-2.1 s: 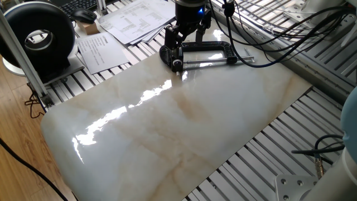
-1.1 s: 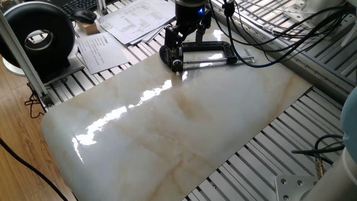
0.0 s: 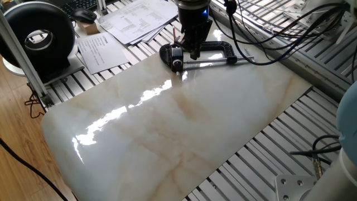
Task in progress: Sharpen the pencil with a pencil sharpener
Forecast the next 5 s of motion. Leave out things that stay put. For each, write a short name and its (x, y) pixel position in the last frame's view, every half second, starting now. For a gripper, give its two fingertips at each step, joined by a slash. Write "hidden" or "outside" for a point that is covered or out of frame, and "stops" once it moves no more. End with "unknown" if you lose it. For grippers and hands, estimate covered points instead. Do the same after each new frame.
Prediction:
gripper: (194, 59)/(197, 56) (195, 59)/(198, 56) (195, 60)/(199, 57) (195, 61)/(199, 57) (193, 62)/(197, 59) (190, 61)/(194, 58) (186, 62)/(191, 58) (179, 60)/(179, 60) (172, 64)/(176, 62) (166, 69)/(170, 66) (162, 71)/(166, 68)

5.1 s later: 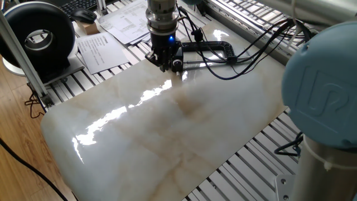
gripper: (162, 71)/(166, 69) (163, 68)/(163, 67) (166, 68)/(166, 67) (164, 73)/(165, 73) (170, 77)/(170, 77) (174, 75)/(174, 75) (173, 76)/(173, 76) (173, 78)/(174, 78) (176, 77)/(177, 76) (171, 79)/(172, 79) (164, 84)/(165, 84)

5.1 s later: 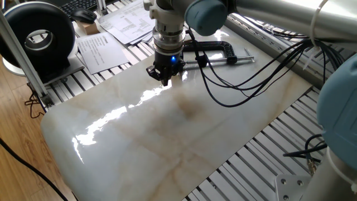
gripper: (164, 84)/(164, 84) (162, 86)/(163, 85) (170, 84)/(171, 84) (173, 83)/(174, 83) (174, 80)/(174, 80) (174, 77)/(174, 77) (172, 77)/(172, 77) (174, 77)/(174, 77) (176, 77)/(177, 77) (182, 75)/(183, 75) (189, 71)/(189, 71)

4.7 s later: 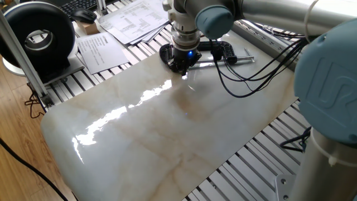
black C-clamp: (202, 54) (203, 54) (207, 49) stops
black pencil sharpener: (177, 59) (178, 59) (187, 58) stops
gripper: (184, 74)/(184, 74) (190, 70)/(191, 70) (198, 62)/(199, 62) (194, 62)/(202, 56) (189, 60)/(203, 47) (196, 62)/(206, 53) (202, 66)/(210, 59) (202, 68)/(209, 62) (198, 66)/(206, 61) (202, 63)/(202, 63) (200, 63)/(201, 63)

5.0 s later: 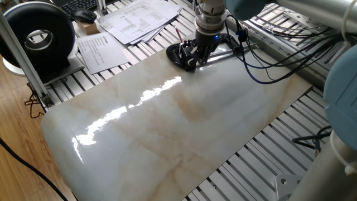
gripper: (200, 63)/(201, 63) (199, 62)/(199, 62) (193, 62)/(193, 62) (181, 66)/(187, 63) (177, 67)/(187, 60) (181, 61)/(182, 61) (179, 61)/(180, 61) (184, 60)/(185, 60) (184, 60)/(184, 60) (181, 61)/(181, 61) (177, 63)/(178, 63)

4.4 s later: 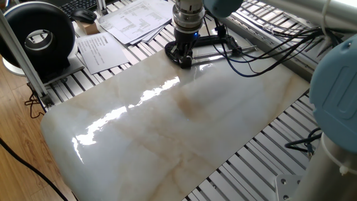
gripper: (182, 61)/(182, 60) (178, 62)/(178, 62) (175, 66)/(175, 66) (175, 70)/(176, 70) (179, 71)/(179, 70) (177, 70)/(178, 70) (174, 72)/(175, 72) (178, 72)/(178, 72) (183, 73)/(183, 73) (188, 71)/(188, 70) (192, 67)/(193, 67)

